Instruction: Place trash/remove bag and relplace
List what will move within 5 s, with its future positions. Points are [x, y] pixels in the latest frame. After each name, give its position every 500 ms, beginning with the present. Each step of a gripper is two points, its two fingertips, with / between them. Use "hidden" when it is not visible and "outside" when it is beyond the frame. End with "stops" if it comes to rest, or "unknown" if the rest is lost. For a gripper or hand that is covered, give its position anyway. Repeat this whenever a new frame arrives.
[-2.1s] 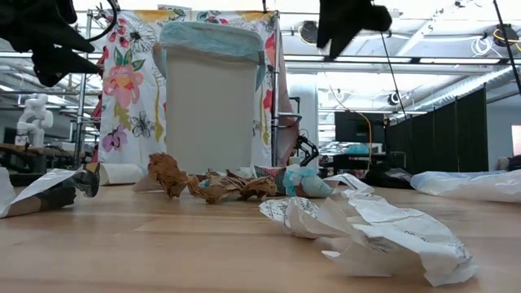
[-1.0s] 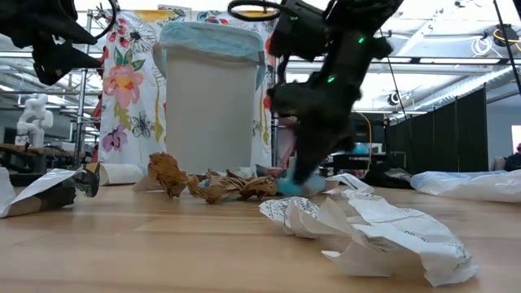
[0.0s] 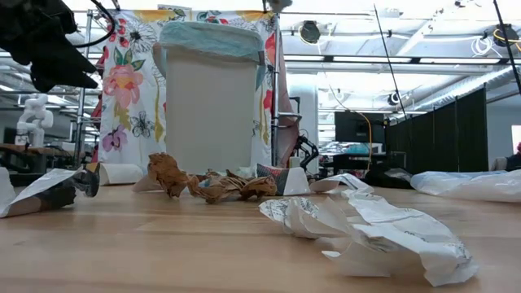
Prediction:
crumpled blue and white wad: [278, 2] [213, 19] hidden hidden hidden hidden hidden hidden hidden hidden hidden
white paper scrap: [344, 184] [344, 184] [344, 184] [344, 184] [344, 184] [343, 184] [342, 187] [352, 151] [339, 38] [247, 11] hidden
small crumpled brown paper: [168, 174] [168, 174] [168, 174] [168, 174] [168, 174] [168, 174] [168, 174] [160, 178] stops
patterned paper wrapper: [282, 181] [282, 181] [282, 181] [282, 181] [282, 181] [282, 181] [282, 181] [273, 182] stops
robot's left gripper: [96, 86]/[94, 72] [96, 86]/[93, 72] [94, 87]/[90, 72] [94, 87]/[90, 72] [93, 86]/[90, 71] [95, 84]/[91, 67] [95, 83]/[92, 66] [96, 80]/[94, 62] [96, 82]/[93, 64] [97, 82]/[93, 66] [99, 74]/[95, 57]
robot's right gripper: outside [213, 23]/[215, 25] [221, 23]/[232, 31] [307, 30]/[317, 35] [353, 105]/[363, 112] [353, 150]/[361, 157] [343, 179]/[348, 189] [345, 152]/[345, 152] [346, 27]/[346, 27] outside [208, 36]/[212, 40]

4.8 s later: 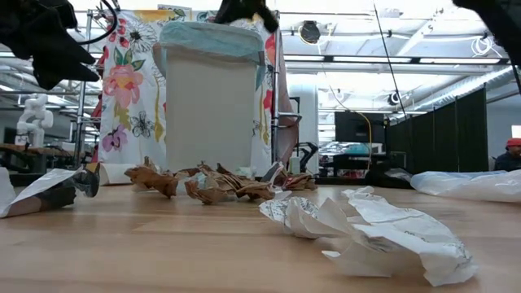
white and black wrapper: [41, 192] [41, 192] [41, 192] [41, 192] [41, 192] [37, 189] [59, 158] [125, 93] [190, 28] hidden hidden
robot's left gripper: [98, 79]/[93, 63] [100, 73]/[96, 56] [99, 65]/[93, 43] [96, 87]/[81, 63] [99, 97]/[63, 74] [100, 176]/[71, 171] [62, 197]/[61, 197] [155, 22]/[155, 22] outside [227, 45]/[228, 44] [214, 28]/[214, 24]
robot's right gripper: [215, 26]/[216, 27] [214, 10]/[223, 21] outside/[296, 6] [353, 24]/[368, 32] [435, 92]/[445, 100] [507, 116]/[503, 123] outside [497, 118]/[499, 123] [410, 116]/[429, 125] [358, 118]/[383, 128] [337, 116]/[361, 127]

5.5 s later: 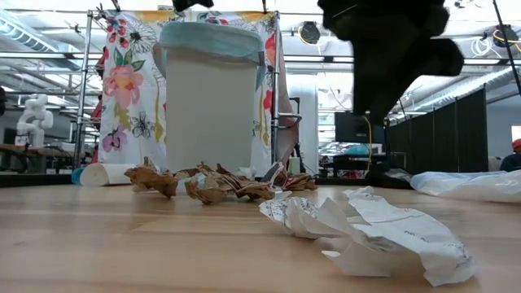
small crumpled brown paper: [158, 179] [158, 179] [159, 178] [164, 172] [171, 163] hidden [205, 14] hidden hidden hidden hidden
robot's left gripper: [209, 3]/outside [148, 83]/[155, 68] [151, 125]/[163, 119] [148, 204]/[158, 203] [174, 124]/[174, 124] outside [208, 29]/[209, 27] [208, 56]/[216, 51] [216, 3]/outside [197, 46]/[207, 16] [213, 163]/[229, 148]
robot's right gripper: [359, 114]/[374, 121] [412, 91]/[419, 102] [407, 71]/[414, 89] [424, 59]/[430, 81] [419, 56]/[427, 79] [364, 65]/[380, 84] [318, 75]/[338, 92] [301, 80]/[322, 95] [319, 80]/[338, 95] [372, 69]/[386, 87] [429, 51]/[438, 75]

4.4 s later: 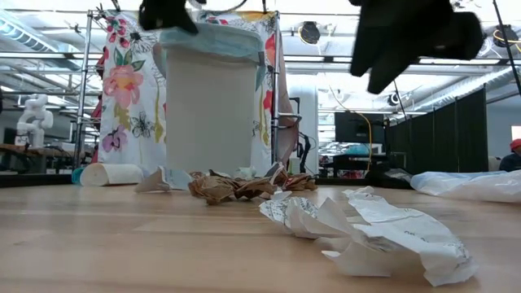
large crumpled brown paper: [231, 188] [231, 188] [227, 172] [221, 100] [209, 54] [199, 18] hidden hidden hidden hidden hidden
patterned paper wrapper: [271, 182] [271, 182] [271, 182] [271, 182] [271, 182] [271, 182] [271, 182] [271, 182] [271, 182] [268, 182] [259, 183]
robot's left gripper: [197, 32]/[204, 4] [215, 135]/[229, 114] [212, 218]/[224, 215] [217, 84]/[217, 84] outside [197, 38]/[198, 37] [203, 56]/[204, 53] [196, 37]/[197, 32] [166, 29]/[162, 19] [126, 65]/[122, 54] [99, 62]/[95, 52]
robot's right gripper: [357, 74]/[372, 90] [424, 52]/[433, 76] [422, 46]/[437, 72] [373, 61]/[392, 82] [314, 83]/[332, 97] [280, 80]/[300, 95] [272, 75]/[293, 91] [264, 83]/[283, 97] [271, 98]/[290, 110] [268, 146]/[287, 154] [256, 174]/[257, 174]

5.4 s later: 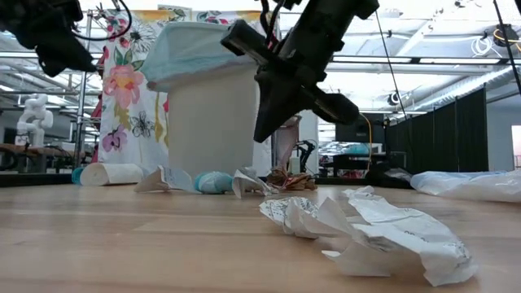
patterned paper wrapper: [252, 183] [252, 183] [252, 188] [268, 190] [268, 186] [268, 186] [278, 168] [293, 115] [290, 6] [251, 12] hidden
robot's left gripper: [95, 71]/[92, 61] [96, 70]/[93, 60] [95, 70]/[92, 60] [97, 73]/[95, 64] [97, 73]/[95, 64] [97, 73]/[95, 64] [97, 73]/[95, 64] [97, 73]/[95, 64] [102, 70]/[101, 62] [127, 40]/[125, 27] [132, 36]/[130, 23]
robot's right gripper: [257, 140]/[257, 140] [244, 137]/[259, 145] [237, 177]/[267, 190] [274, 178]/[275, 178] [262, 133]/[265, 135] [253, 139]/[296, 158] [265, 196]/[302, 205] [285, 114]/[285, 114] outside [232, 22]/[232, 22] [206, 15]/[210, 23]

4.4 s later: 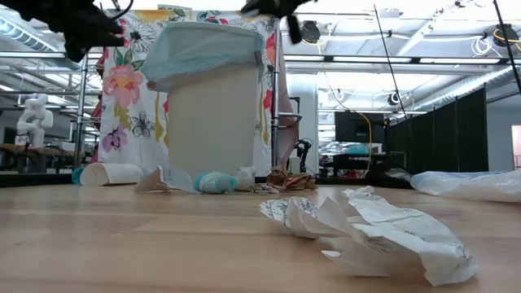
crumpled white receipt: [374, 235] [374, 235] [374, 235] [374, 235] [374, 235] [374, 235] [374, 235] [368, 215] [353, 166] [337, 117] [309, 32]
robot's left gripper: [125, 45]/[124, 34] [132, 36]/[130, 23] [132, 37]/[130, 24] [132, 37]/[130, 24] [125, 23]/[118, 7] [116, 15]/outside [113, 10]/outside [112, 9]/outside [112, 9]/outside [112, 9]/outside [125, 27]/[120, 11]
robot's right gripper: [241, 12]/[241, 12] [209, 17]/[211, 21] [212, 6]/[220, 20] [268, 19]/[277, 33] outside/[324, 9] [291, 22]/[342, 41] [270, 79]/[343, 97] [276, 107]/[386, 127] [284, 238]/[411, 253] [328, 185]/[329, 186] [304, 35]/[304, 35]

